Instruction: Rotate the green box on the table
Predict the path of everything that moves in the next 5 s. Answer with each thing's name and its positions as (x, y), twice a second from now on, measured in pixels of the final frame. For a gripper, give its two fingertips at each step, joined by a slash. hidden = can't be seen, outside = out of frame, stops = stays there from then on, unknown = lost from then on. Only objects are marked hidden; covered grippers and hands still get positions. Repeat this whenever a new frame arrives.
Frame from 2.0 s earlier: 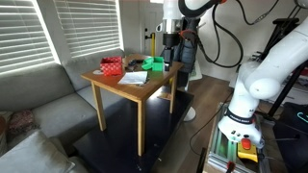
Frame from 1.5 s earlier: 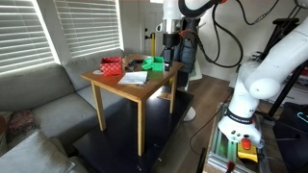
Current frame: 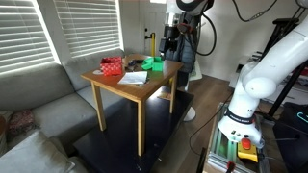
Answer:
green box with lid: (154, 64) (154, 64) (154, 64) (154, 64) (154, 64) (154, 64) (153, 64) (153, 63) (156, 56) (157, 55) (159, 55)
gripper: (171, 59)/(163, 60) (172, 56)/(161, 55) (173, 57)/(161, 55) (175, 60)/(163, 58) (173, 59)/(162, 57) (169, 61)/(161, 59) (165, 62)/(162, 62) (163, 62)/(162, 62) (167, 55)/(166, 54) stops

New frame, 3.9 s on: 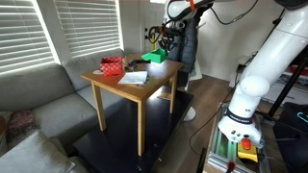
green box with lid: (155, 56) (157, 55) (158, 55) (161, 55) (163, 55) (163, 55) (164, 56) (167, 58) (166, 58) (168, 57) (165, 59)

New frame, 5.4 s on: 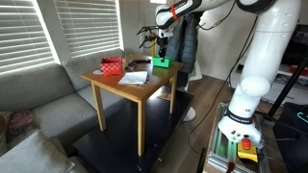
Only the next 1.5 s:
gripper: (163, 62)/(163, 62) (158, 64)/(159, 62) (165, 53)/(168, 49) (165, 47)/(167, 43)

